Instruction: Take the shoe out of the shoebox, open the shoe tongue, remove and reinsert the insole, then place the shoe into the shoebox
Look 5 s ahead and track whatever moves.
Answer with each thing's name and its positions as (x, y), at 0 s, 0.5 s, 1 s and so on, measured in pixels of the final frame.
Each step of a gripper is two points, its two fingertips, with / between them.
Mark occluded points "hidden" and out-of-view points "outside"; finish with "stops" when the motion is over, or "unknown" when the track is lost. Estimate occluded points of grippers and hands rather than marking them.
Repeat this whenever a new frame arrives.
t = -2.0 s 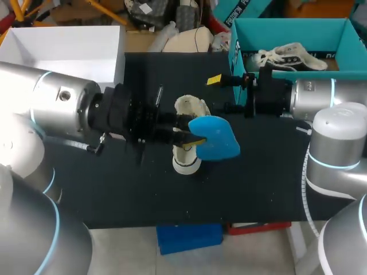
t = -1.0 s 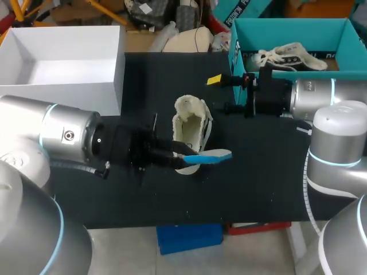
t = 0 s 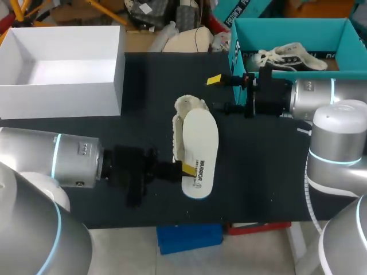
white and blue insole: (200, 152) (191, 154) (188, 144) (189, 125) (190, 114) stops
robot's left gripper: (195, 173)/(194, 175) (190, 179)/(189, 180) (181, 166)/(181, 167) (186, 143)/(186, 144) (186, 135)/(186, 136) (186, 134)/(186, 136) (186, 134)/(186, 135) (186, 134)/(186, 135) (186, 134)/(186, 135) (182, 130)/(180, 134) (182, 132)/(167, 141)
robot's right gripper: (207, 83)/(210, 104) (207, 83)/(211, 104) (207, 83)/(211, 104) (207, 83)/(211, 104) (207, 83)/(210, 104) (208, 93)/(212, 112) (201, 101)/(204, 114) (190, 102)/(192, 112) (188, 102)/(189, 105) stops

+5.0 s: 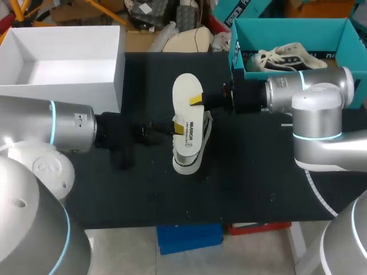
robot's left gripper: (182, 132)/(167, 141) (187, 138)/(164, 139) (199, 134)/(173, 134) (202, 127)/(171, 130) (197, 129)/(163, 128) (198, 124)/(165, 120) (201, 100)/(168, 98) (199, 78)/(168, 78) (202, 70)/(171, 72) (197, 86)/(165, 88) (196, 115)/(162, 117)

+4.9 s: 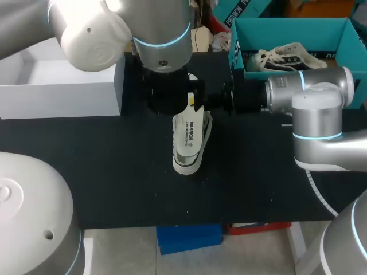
robot's left gripper: (196, 109)/(162, 111) (199, 124)/(164, 128) (190, 122)/(159, 131) (180, 129)/(153, 141) (171, 123)/(151, 136) (160, 125)/(154, 143) (154, 121)/(156, 140) (163, 119)/(166, 136) (179, 116)/(181, 128) (187, 116)/(188, 119) (189, 115)/(190, 119)

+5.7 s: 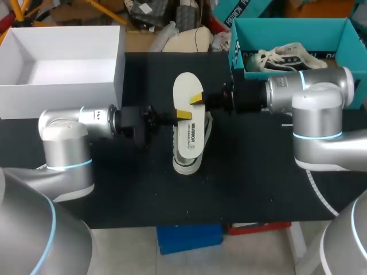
white and blue insole: (189, 115) (183, 126) (175, 135) (170, 146) (167, 157) (171, 161) (169, 165) (172, 159) (181, 149) (189, 141) (190, 143)
robot's left gripper: (191, 117)/(191, 118) (188, 125)/(188, 126) (173, 138)/(173, 140) (174, 148)/(173, 149) (170, 156)/(169, 158) (174, 160)/(174, 162) (170, 166)/(169, 168) (172, 161)/(171, 162) (182, 151)/(180, 152) (192, 140)/(191, 142) (199, 135)/(185, 150)
robot's right gripper: (189, 102)/(190, 104) (190, 100)/(199, 112) (196, 110)/(215, 118) (195, 114)/(218, 118) (205, 131)/(231, 134) (219, 144)/(246, 148) (221, 149)/(249, 152) stops

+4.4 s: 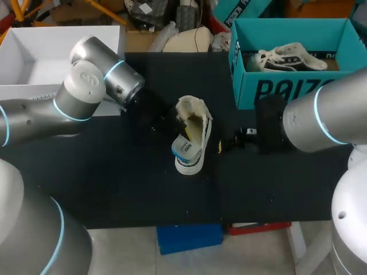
white and blue insole: (189, 141) (190, 142) (189, 145) (190, 142) (192, 134) stops
robot's left gripper: (191, 141)/(190, 142) (199, 135)/(187, 148) (188, 150)/(177, 159) (182, 157)/(180, 158) (186, 146)/(185, 147) (190, 148)/(188, 149) (196, 151)/(189, 154) (204, 130)/(179, 140) (199, 120)/(179, 132) (190, 118)/(166, 133) (187, 109)/(171, 124)

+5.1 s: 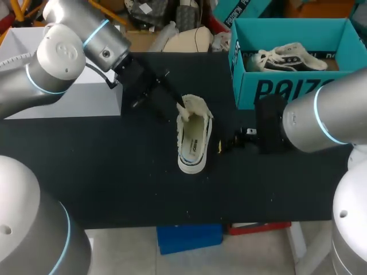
robot's left gripper: (185, 107)/(172, 120) (184, 91)/(184, 91) (197, 87)/(197, 87) (203, 106)/(203, 106) (205, 118)/(205, 118) (211, 94)/(211, 94) (188, 101)/(188, 101) (193, 117)/(193, 117) (187, 114)/(178, 120) (172, 120)/(156, 130) (163, 125)/(137, 141)
robot's right gripper: (221, 149)/(249, 151) (221, 149)/(249, 151) (221, 149)/(249, 151) (221, 149)/(249, 151) (221, 149)/(249, 151) (221, 149)/(249, 151) (221, 149)/(249, 151) (221, 149)/(249, 151) (221, 150)/(249, 151) (226, 139)/(255, 138) (228, 134)/(260, 135)

